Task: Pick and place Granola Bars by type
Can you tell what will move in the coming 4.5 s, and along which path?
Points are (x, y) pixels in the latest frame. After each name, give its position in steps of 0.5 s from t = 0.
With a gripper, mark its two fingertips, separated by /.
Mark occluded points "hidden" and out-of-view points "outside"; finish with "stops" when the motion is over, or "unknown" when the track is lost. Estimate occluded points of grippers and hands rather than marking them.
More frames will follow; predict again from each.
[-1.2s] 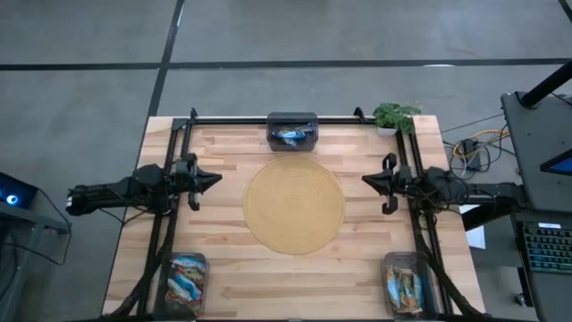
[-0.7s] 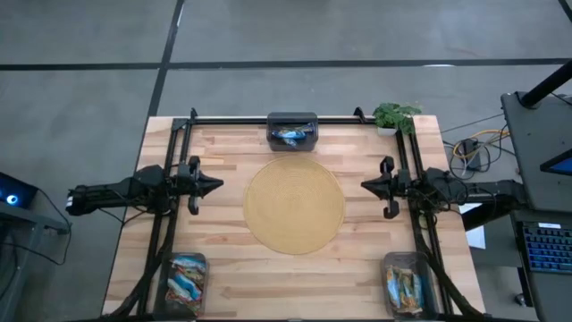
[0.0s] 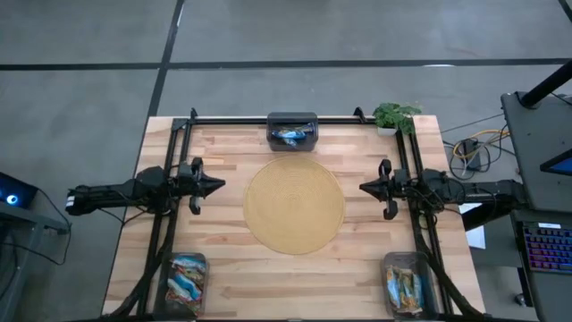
robot's left gripper: (227, 185)/(227, 185) (226, 203)/(226, 203) stops

